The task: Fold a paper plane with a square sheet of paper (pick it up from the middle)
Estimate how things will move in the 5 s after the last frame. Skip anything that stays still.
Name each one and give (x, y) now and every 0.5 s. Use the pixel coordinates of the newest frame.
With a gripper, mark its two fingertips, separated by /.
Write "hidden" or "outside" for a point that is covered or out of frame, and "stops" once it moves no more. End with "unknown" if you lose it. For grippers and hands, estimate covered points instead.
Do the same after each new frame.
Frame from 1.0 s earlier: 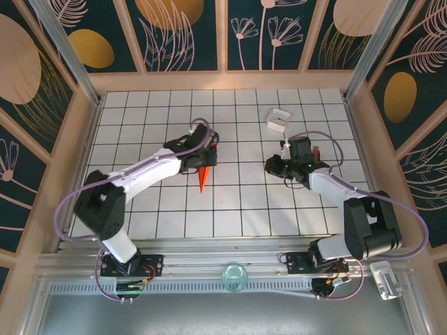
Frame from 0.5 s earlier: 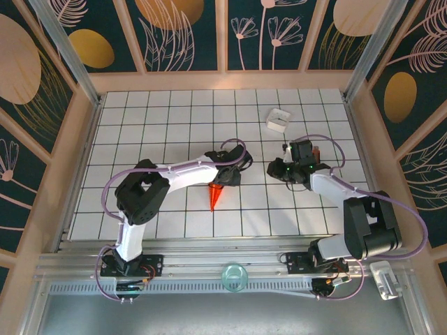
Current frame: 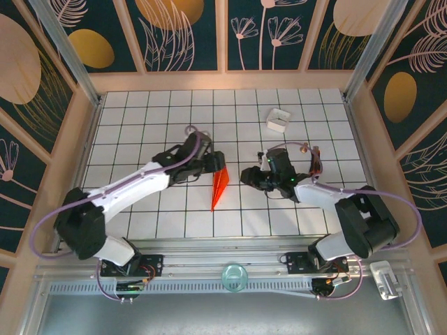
orange paper plane: (220, 182) (221, 181) (222, 180) (222, 179) (224, 182) (225, 179) (228, 180) (231, 182) stops
robot's left gripper: (208, 162)/(221, 160) (205, 182)/(216, 180) (210, 181)/(215, 180) (215, 177)/(216, 177) (217, 183)/(218, 183) (216, 186)/(217, 185) (217, 186)/(217, 186) (213, 184)/(220, 180) (152, 143)/(174, 136) (112, 169)/(137, 159) (116, 157)/(141, 151)
robot's right gripper: (241, 178)/(245, 180) (228, 186)/(232, 189) (225, 183)/(228, 185) (227, 182)/(231, 184) (230, 179)/(233, 181) (237, 178)/(237, 178) (242, 178)/(242, 178) (247, 171)/(250, 173) (290, 141)/(313, 150) (308, 162)/(332, 170) (307, 153)/(331, 159)

